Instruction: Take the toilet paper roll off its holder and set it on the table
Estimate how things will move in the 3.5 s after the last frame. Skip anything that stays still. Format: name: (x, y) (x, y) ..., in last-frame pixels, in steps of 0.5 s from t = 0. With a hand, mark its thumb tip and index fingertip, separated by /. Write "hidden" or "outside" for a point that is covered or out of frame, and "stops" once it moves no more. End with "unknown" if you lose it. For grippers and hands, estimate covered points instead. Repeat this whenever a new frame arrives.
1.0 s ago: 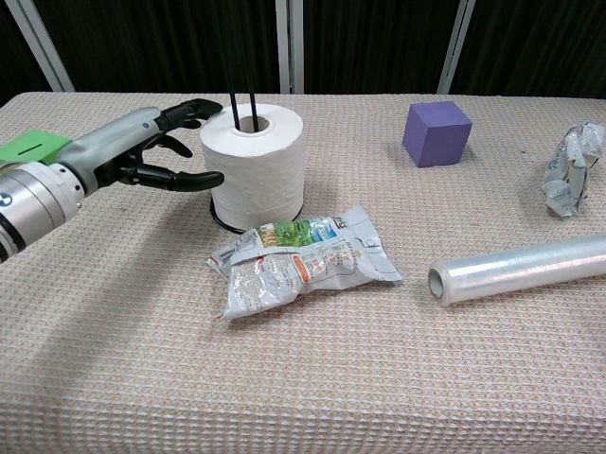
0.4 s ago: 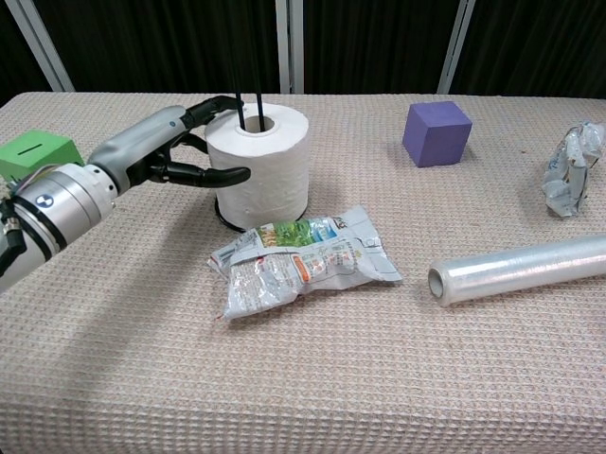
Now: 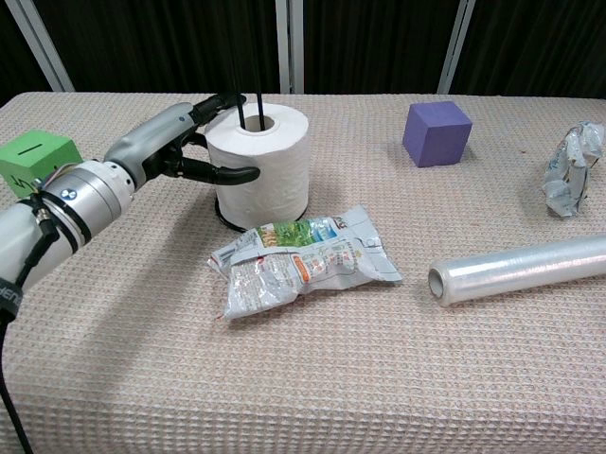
white toilet paper roll: (259, 166) (265, 166) (262, 124) (258, 2) hidden (116, 146) (129, 184) (130, 185)
black wire roll holder: (257, 149) (262, 149) (266, 147) stops
five-fingered robot hand: (259, 172)/(245, 98) (263, 185)/(258, 103) (261, 140)/(246, 57) outside outside (113, 170)/(112, 69) (116, 187)/(103, 76) outside

